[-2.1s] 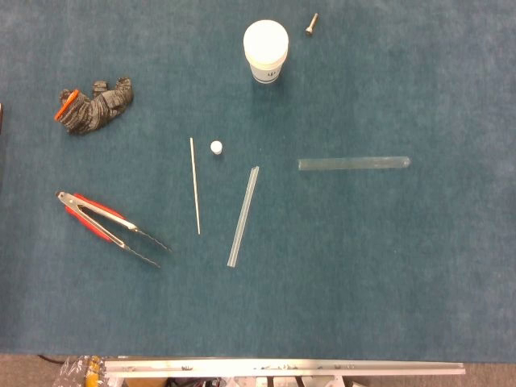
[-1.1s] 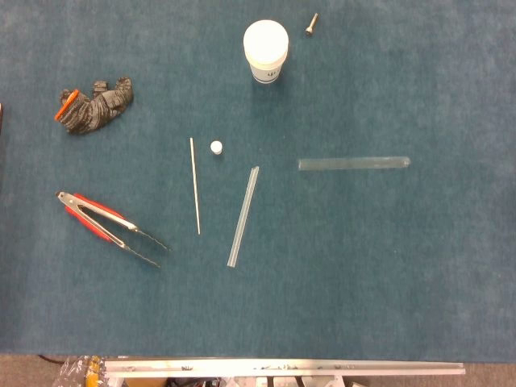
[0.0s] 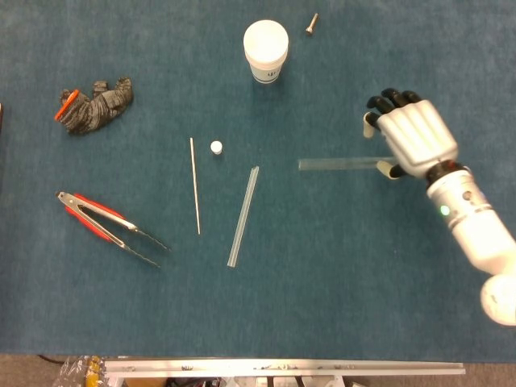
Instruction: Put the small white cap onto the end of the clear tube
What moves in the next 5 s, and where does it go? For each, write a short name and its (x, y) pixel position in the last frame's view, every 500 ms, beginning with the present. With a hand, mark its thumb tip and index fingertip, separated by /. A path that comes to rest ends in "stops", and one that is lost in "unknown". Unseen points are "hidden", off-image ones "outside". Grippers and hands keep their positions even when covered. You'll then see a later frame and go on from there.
clear test tube: (354, 164) (354, 164) (354, 164) (354, 164) (353, 165) (353, 148) (356, 124) (365, 116) (373, 118) (380, 115) (387, 114)
left robot hand: outside outside outside outside outside outside outside (97, 187)/(109, 149) (154, 175)/(167, 148) (190, 164)/(200, 144) (210, 160)/(219, 140)
right robot hand: (379, 164)/(368, 135) (365, 172)/(354, 148) (358, 175)/(346, 153) (355, 173)/(344, 156) (352, 173)/(343, 159) (349, 156)/(342, 143) (351, 133)/(346, 118) (360, 125)/(355, 109) (368, 127)/(363, 111) (375, 125)/(370, 108) (382, 123)/(377, 107)

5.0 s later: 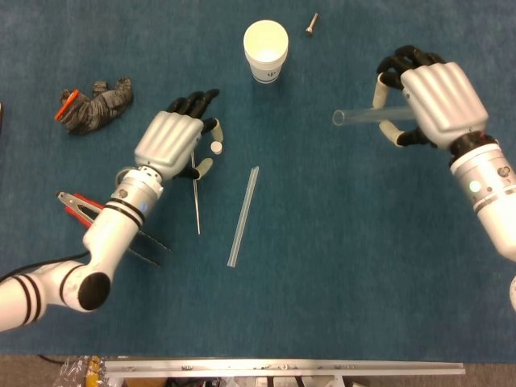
clear test tube: (387, 114) (391, 116) (395, 116) (398, 116) (400, 117) (403, 117) (403, 118) (402, 120) (375, 131) (329, 145) (284, 154)
small white cap: (216, 148) (216, 148) (216, 148) (216, 148) (216, 148) (216, 148) (216, 148) (214, 146) (175, 131) (116, 112) (86, 109)
left robot hand: (210, 160)/(219, 140) (221, 158)/(229, 138) (219, 156)/(227, 137) (217, 156)/(224, 139) (217, 157)/(223, 141) (216, 155)/(222, 141) (216, 154)/(221, 142) (213, 152)/(218, 140) (175, 139)/(178, 125) (116, 121)/(119, 104) (85, 118)/(87, 100)
right robot hand: (382, 123)/(377, 107) (386, 125)/(381, 109) (390, 125)/(385, 108) (393, 126)/(388, 109) (396, 126)/(391, 110) (398, 126)/(393, 110) (398, 127)/(393, 111) (397, 129)/(393, 113) (370, 140)/(365, 123) (323, 154)/(318, 138) (280, 162)/(275, 145)

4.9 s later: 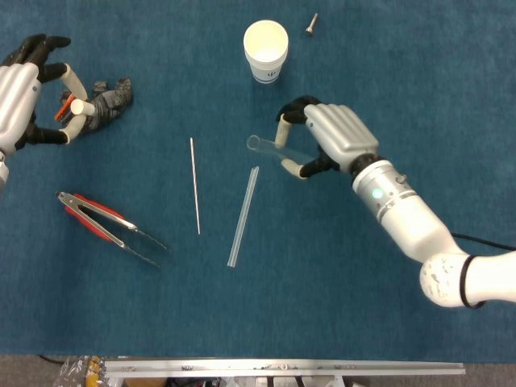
clear test tube: (289, 155) (265, 152) (243, 150) (227, 148) (215, 145) (211, 144) (207, 145) stops
small white cap: (82, 107) (99, 115) (129, 120) (147, 122) (154, 122) (160, 127) (164, 128) (165, 129) (163, 127) (164, 128) (167, 129)
left robot hand: (82, 117)/(84, 98) (98, 124)/(102, 106) (128, 129)/(131, 111) (146, 130)/(149, 112) (152, 131)/(155, 113) (158, 136)/(162, 119) (162, 137)/(166, 120) (164, 138)/(168, 121) (161, 136)/(166, 119) (162, 136)/(166, 120) (165, 137)/(169, 121)
right robot hand: (285, 162)/(280, 146) (261, 160)/(256, 143) (240, 158)/(235, 142) (223, 156)/(218, 140) (211, 152)/(207, 137) (208, 151)/(203, 137) (203, 154)/(198, 139) stops

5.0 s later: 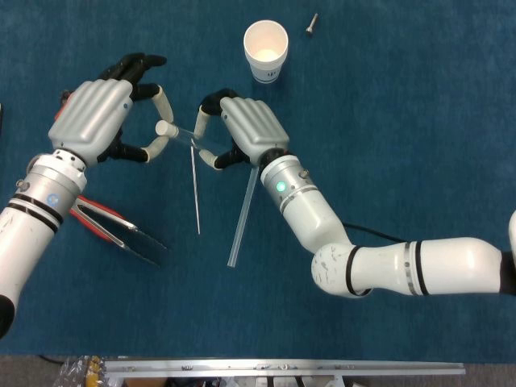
clear test tube: (206, 144) (202, 144) (213, 142) (239, 145) (261, 160) (261, 177) (257, 176) (249, 163) stops
small white cap: (167, 129) (166, 131) (169, 133) (186, 148) (209, 173) (208, 197) (208, 205) (203, 196) stops
left robot hand: (165, 137)/(169, 121) (167, 139)/(170, 124) (153, 136)/(166, 85) (115, 127)/(125, 57) (62, 116)/(67, 44) (39, 113)/(37, 40) (33, 116)/(29, 44) (25, 117)/(19, 44) outside outside outside
right robot hand: (202, 152)/(198, 138) (198, 152)/(193, 137) (210, 150)/(206, 135) (237, 152)/(231, 138) (263, 166)/(257, 153) (261, 184)/(254, 173) (261, 188)/(249, 168) (284, 171)/(261, 125) (375, 144)/(357, 87) (475, 149)/(472, 85) (513, 164)/(514, 97)
human hand: outside outside outside outside outside outside outside outside (312, 75)/(318, 84) (326, 23)/(331, 27) outside

